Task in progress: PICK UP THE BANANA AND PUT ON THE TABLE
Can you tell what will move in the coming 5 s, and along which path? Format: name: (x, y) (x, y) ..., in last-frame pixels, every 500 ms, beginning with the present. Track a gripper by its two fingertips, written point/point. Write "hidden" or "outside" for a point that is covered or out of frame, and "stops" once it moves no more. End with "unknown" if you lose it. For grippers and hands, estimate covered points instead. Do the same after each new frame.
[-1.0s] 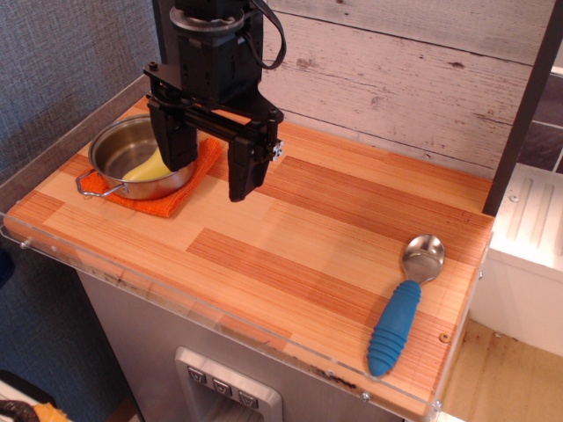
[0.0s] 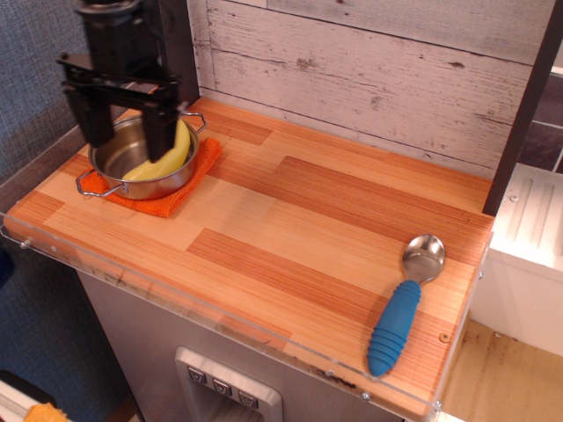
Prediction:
yellow toy banana: (165, 158) (165, 158) (155, 148) (142, 150) (159, 128) (207, 81) (333, 151) (364, 196) (378, 185) stops
black robot gripper: (98, 145)/(156, 160) (100, 142)/(154, 156) (118, 145)/(167, 159) (121, 155)/(165, 168) (141, 135)/(185, 146) (189, 91)/(236, 100) (309, 159)/(358, 172) (340, 204)/(386, 216) (354, 198)/(400, 210) (325, 149)/(380, 158) (296, 100)/(361, 107)

